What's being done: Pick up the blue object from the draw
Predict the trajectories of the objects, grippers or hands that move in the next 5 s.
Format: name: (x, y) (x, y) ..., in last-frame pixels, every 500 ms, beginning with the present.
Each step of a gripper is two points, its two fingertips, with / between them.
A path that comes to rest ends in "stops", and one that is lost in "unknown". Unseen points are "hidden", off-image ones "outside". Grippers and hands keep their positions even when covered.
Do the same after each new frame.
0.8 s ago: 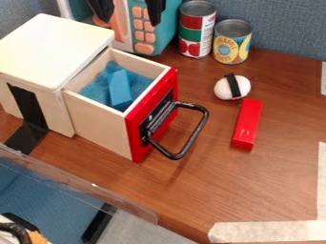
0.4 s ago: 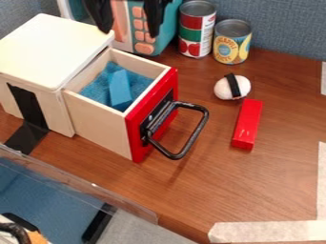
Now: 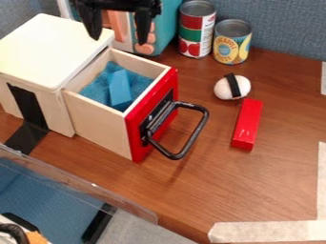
blue arch block: (120, 91) (120, 91) (120, 91) (120, 91) (120, 91) (120, 91) (120, 91) (119, 91) (117, 78) (135, 75) (167, 91)
black robot gripper: (96, 40)/(142, 44) (95, 51)/(139, 57) (96, 61)/(139, 64) (97, 70)/(139, 71) (97, 80)/(140, 78) (96, 85)/(138, 82) (95, 98)/(136, 91) (101, 104)/(131, 93) (105, 91)/(122, 77) (120, 83)/(138, 73) (151, 92)/(172, 88)

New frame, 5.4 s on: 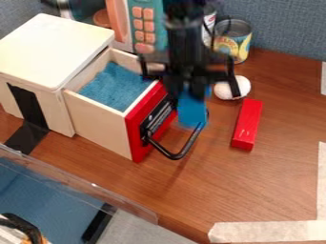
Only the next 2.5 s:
blue arch block: (193, 104) (202, 139) (205, 168) (206, 181) stops
black robot gripper: (175, 99)/(199, 101) (185, 141)/(207, 143) (189, 172)/(211, 174) (189, 185)/(213, 188) (178, 171)/(216, 176) (168, 157)/(219, 165)

